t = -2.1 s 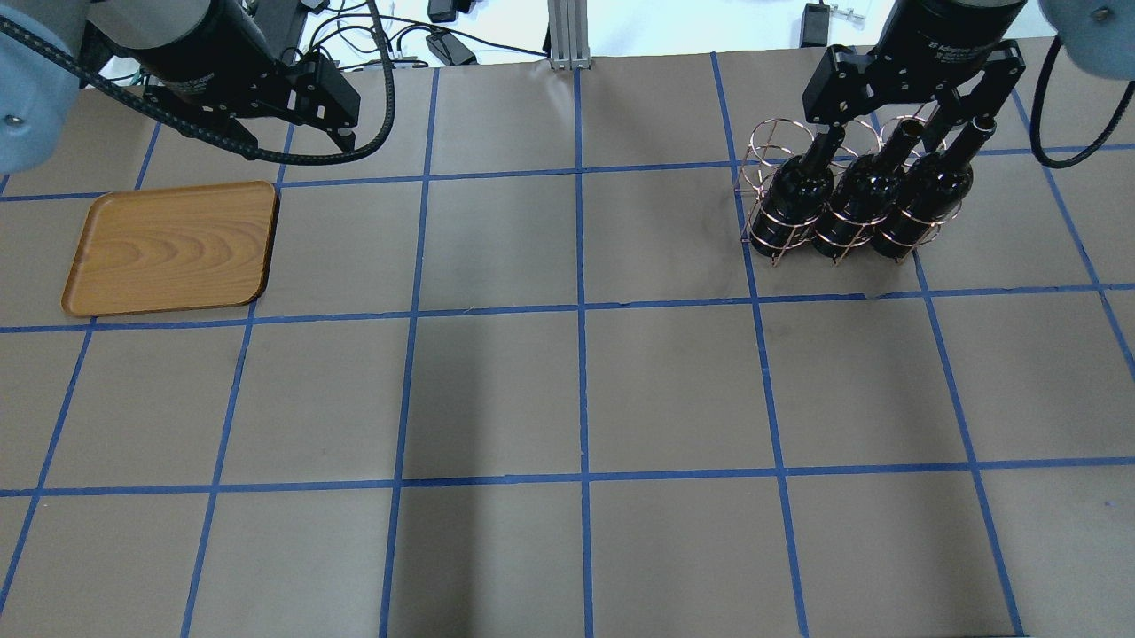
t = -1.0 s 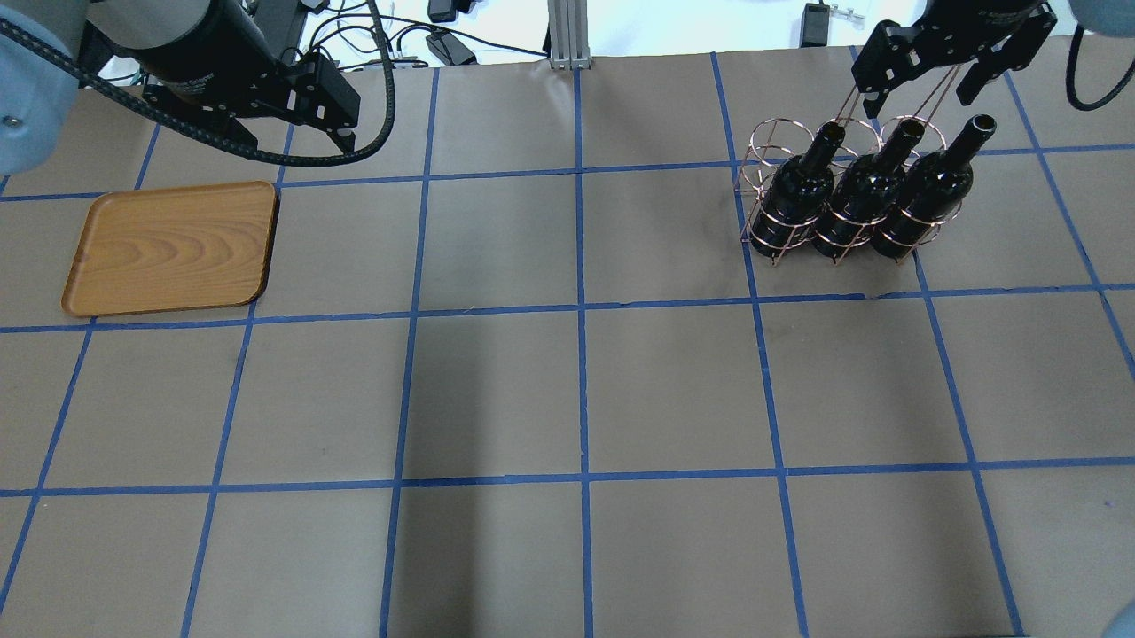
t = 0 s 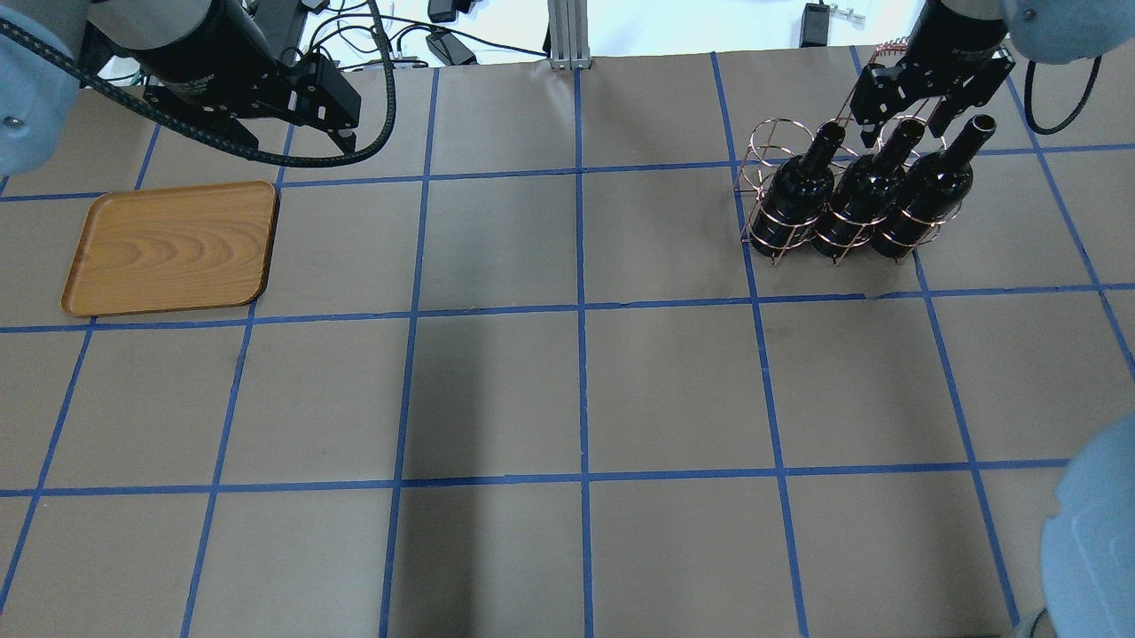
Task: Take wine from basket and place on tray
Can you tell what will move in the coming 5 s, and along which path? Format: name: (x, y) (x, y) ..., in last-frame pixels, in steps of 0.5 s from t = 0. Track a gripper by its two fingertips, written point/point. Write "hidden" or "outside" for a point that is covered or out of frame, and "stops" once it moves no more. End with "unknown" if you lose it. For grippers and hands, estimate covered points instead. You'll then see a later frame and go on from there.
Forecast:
dark wine bottle: (867, 191) (867, 191) (883, 170) (933, 163) (913, 207) (777, 254) (662, 287) (563, 313) (535, 318) stops
robot's left gripper: (258, 152)/(348, 146) (255, 152)/(346, 146) (254, 152)/(345, 146) (250, 150)/(342, 145) (246, 149)/(338, 144) (232, 149)/(326, 143) (217, 146)/(312, 139) (216, 147)/(311, 141) (218, 151)/(313, 145) stops
robot's right gripper: (871, 139)/(939, 128) (887, 147)/(917, 142) (906, 124)/(935, 120) (974, 85)/(1010, 78) (944, 138)/(982, 133) (778, 204)/(813, 202) (642, 234)/(675, 236) (541, 274)/(572, 278) (511, 282)/(539, 286) stops

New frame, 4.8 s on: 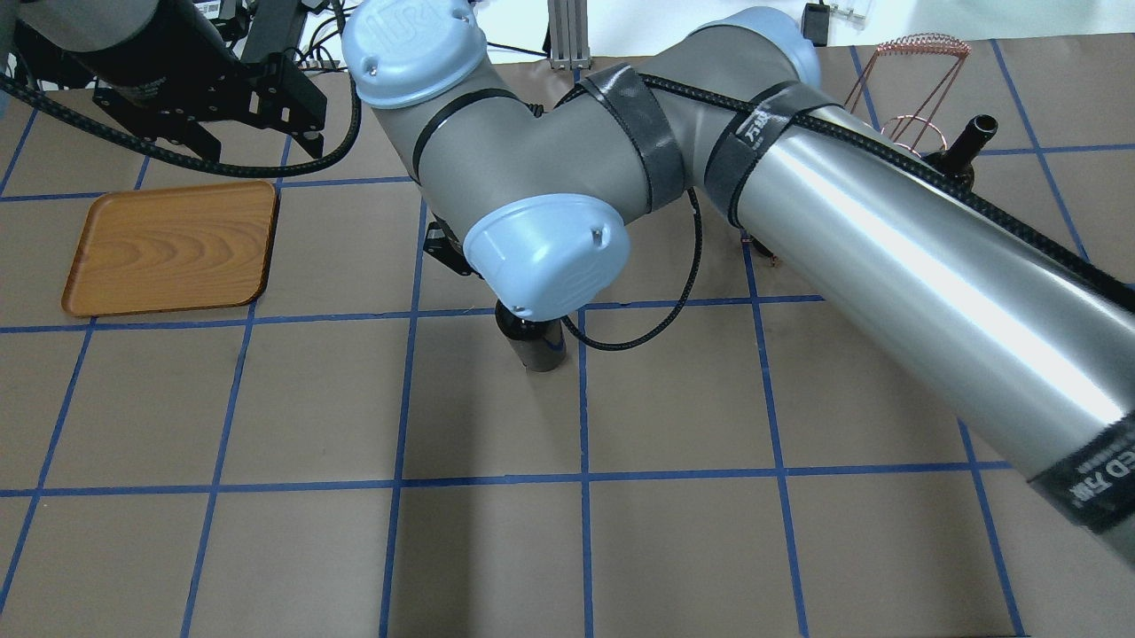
robot's left gripper: (221, 155)/(316, 148) (222, 155)/(316, 148) (234, 161)/(326, 153) (341, 191)/(430, 177) (434, 241)/(518, 228) (480, 272)/(560, 265) (478, 293)/(557, 289) (485, 295)/(548, 291) (493, 275)/(556, 271) stops
robot's right gripper: (506, 286)/(535, 289) (495, 270)/(556, 274) (567, 205)/(656, 202) (757, 147)/(856, 135) (787, 137)/(888, 127) (788, 129)/(890, 120) (787, 131)/(888, 122) stops

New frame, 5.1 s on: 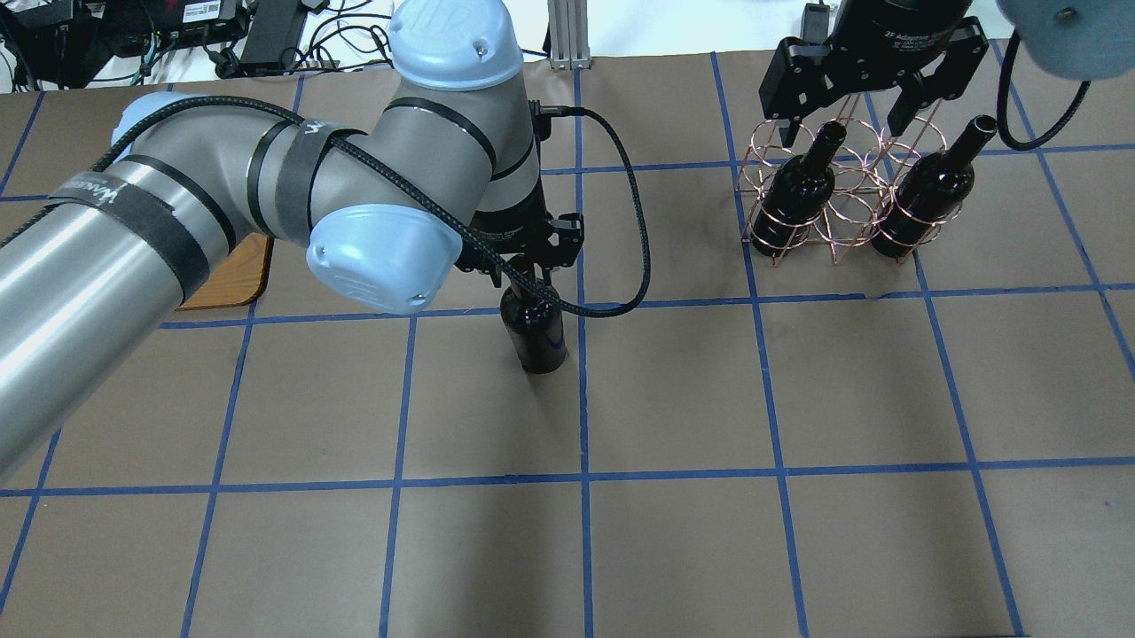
dark wine bottle: (534, 319) (527, 313) (416, 268) (213, 225) (182, 224) (151, 224) (121, 223) stops
robot's left gripper: (497, 278)/(548, 274) (510, 279)/(538, 277) (393, 209)/(424, 209) (108, 171)/(138, 167) (31, 163)/(57, 163) (35, 172)/(59, 172) (45, 180)/(68, 179) (28, 176)/(78, 175) outside/(52, 147) (118, 113)/(187, 117) (271, 133)/(344, 143)

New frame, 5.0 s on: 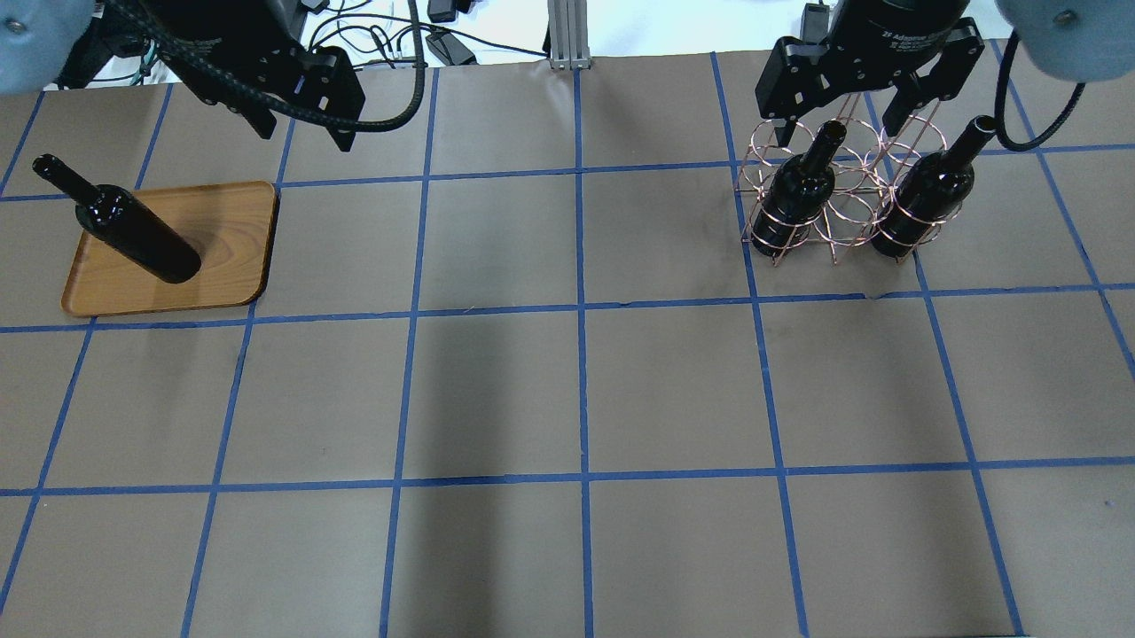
robot's left gripper: (267, 132)/(340, 142) (247, 163)/(329, 162) (218, 191)/(303, 186) (208, 187)/(297, 184) (203, 185)/(297, 182) (197, 185)/(295, 182) stops

